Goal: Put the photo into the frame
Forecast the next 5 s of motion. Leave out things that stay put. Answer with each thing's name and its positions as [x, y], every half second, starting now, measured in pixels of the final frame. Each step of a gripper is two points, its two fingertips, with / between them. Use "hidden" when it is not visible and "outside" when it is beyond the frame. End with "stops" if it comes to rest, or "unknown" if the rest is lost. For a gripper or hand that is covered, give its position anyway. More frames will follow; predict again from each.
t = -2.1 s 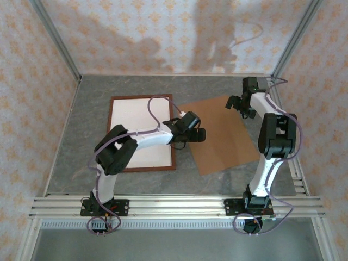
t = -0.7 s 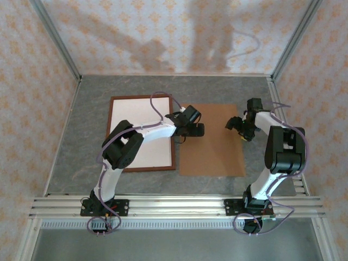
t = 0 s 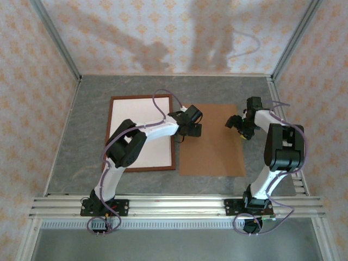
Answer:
brown backing board: [211, 139] [212, 138] [213, 138] [214, 138] [214, 138] [214, 138] [214, 138] [214, 138] [213, 139] [217, 136] [220, 136]
robot's right gripper: [228, 127]/[240, 135] [228, 126]/[241, 134] [233, 125]/[246, 132] [230, 126]/[243, 134] [230, 126]/[241, 133] [222, 121]/[231, 128] [231, 123]/[245, 130] [231, 127]/[243, 133] [230, 128]/[241, 135] [228, 111]/[235, 118] [229, 112]/[240, 120]

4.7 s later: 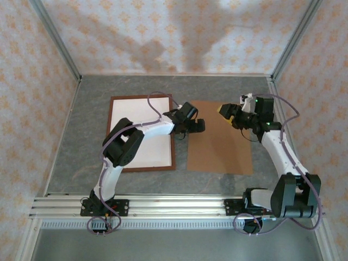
brown backing board: [220, 136] [220, 136] [218, 137] [216, 138] [213, 129] [210, 122] [209, 117] [208, 114] [206, 112] [205, 112] [203, 112]
robot's left gripper: [185, 129]/[202, 127] [186, 130]/[203, 128] [189, 131]/[205, 129] [187, 130]/[203, 127] [183, 128]/[199, 124] [183, 128]/[198, 122] [185, 126]/[198, 118] stops
robot's right gripper: [218, 111]/[224, 116] [236, 119]/[250, 128] [236, 129]/[250, 136] [234, 131]/[245, 138] [235, 113]/[243, 120] [231, 103]/[238, 109] [224, 93]/[230, 98] [219, 91]/[224, 95] [214, 88]/[220, 92] [211, 87]/[217, 90] [207, 87]/[212, 89]

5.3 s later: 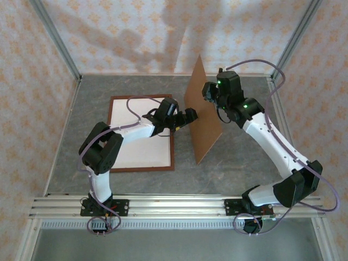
brown backing board: [201, 111] [198, 111] [199, 112] [213, 109] [190, 103] [196, 105] [189, 108] [178, 118] [171, 123] stops
wooden picture frame with white sheet: [140, 132] [140, 132] [140, 132] [140, 132] [140, 132] [140, 132] [163, 133] [172, 134] stops
robot's left gripper: [182, 124]/[196, 116] [180, 124]/[194, 116] [178, 123]/[192, 116] [145, 115]/[160, 107] [103, 123]/[116, 111] [108, 127]/[122, 117] [135, 130]/[148, 120] [113, 125]/[124, 112] stops
robot's right gripper: [206, 88]/[210, 89] [197, 94]/[202, 95] [204, 97]/[204, 97] [226, 92]/[226, 93] [208, 89]/[209, 89] [216, 91]/[216, 92] [224, 90]/[224, 90] [194, 107]/[194, 107] [191, 110]/[191, 110] [189, 110]/[189, 110] [190, 114]/[190, 114]

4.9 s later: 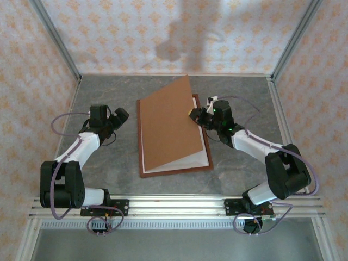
brown backing board: [169, 123] [170, 126] [170, 128] [170, 130] [170, 132] [171, 133] [171, 133] [171, 134] [173, 134] [177, 136] [179, 137]
wooden picture frame with white sheet: [172, 134] [172, 134] [171, 134] [170, 134] [170, 134] [170, 134] [170, 134] [170, 134] [172, 134] [177, 136] [179, 137]
robot's left gripper: [113, 127]/[125, 115] [113, 127]/[125, 115] [113, 127]/[125, 115] [114, 128]/[126, 116] [115, 129]/[127, 117] [115, 130]/[127, 117] [118, 130]/[130, 118] [125, 129]/[138, 119] [133, 124]/[147, 116] [139, 134]/[153, 126] [137, 117]/[154, 114]
robot's right gripper: [189, 113]/[190, 113] [191, 116]/[191, 117] [189, 116]/[190, 117] [187, 123]/[193, 127] [187, 124]/[197, 127] [189, 125]/[199, 127] [189, 124]/[200, 125] [190, 115]/[204, 117] [189, 112]/[202, 116] [187, 110]/[199, 113] [193, 109]/[208, 110]

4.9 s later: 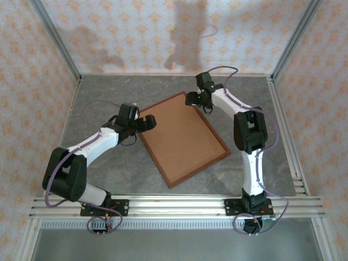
brown backing board: [179, 137] [179, 137] [179, 137] [179, 137] [179, 137] [179, 137] [179, 137] [179, 138] [179, 138] [182, 139] [187, 139]
wooden picture frame with white sheet: [179, 137] [179, 137] [179, 137] [179, 137] [179, 137] [179, 137] [179, 137] [179, 138] [179, 138] [182, 139] [187, 139]
robot's left gripper: [137, 127]/[153, 122] [147, 105]/[162, 106] [152, 105]/[166, 107] [153, 106]/[166, 108] [154, 106]/[166, 109] [154, 107]/[166, 109] [156, 109]/[168, 111] [141, 107]/[155, 104] [137, 140]/[151, 134] [146, 140]/[157, 135] [154, 129]/[159, 127]
robot's right gripper: [189, 103]/[203, 104] [209, 124]/[226, 125] [210, 128]/[227, 130] [210, 128]/[227, 130] [210, 129]/[227, 130] [210, 131]/[226, 132] [209, 132]/[225, 134] [206, 129]/[222, 132] [204, 127]/[218, 131] [204, 130]/[218, 134] [209, 144]/[222, 150]

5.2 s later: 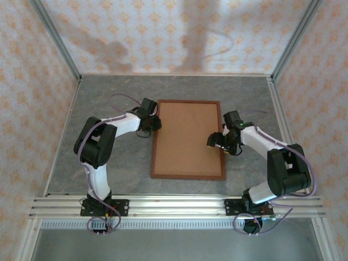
robot's right gripper: [210, 145]/[223, 150] [216, 115]/[230, 119] [221, 113]/[231, 114] [220, 113]/[229, 115] [218, 114]/[226, 115] [217, 114]/[225, 115] [216, 115]/[223, 115] [215, 122]/[224, 122] [220, 134]/[228, 134] [219, 137]/[226, 138] [216, 137]/[223, 137]

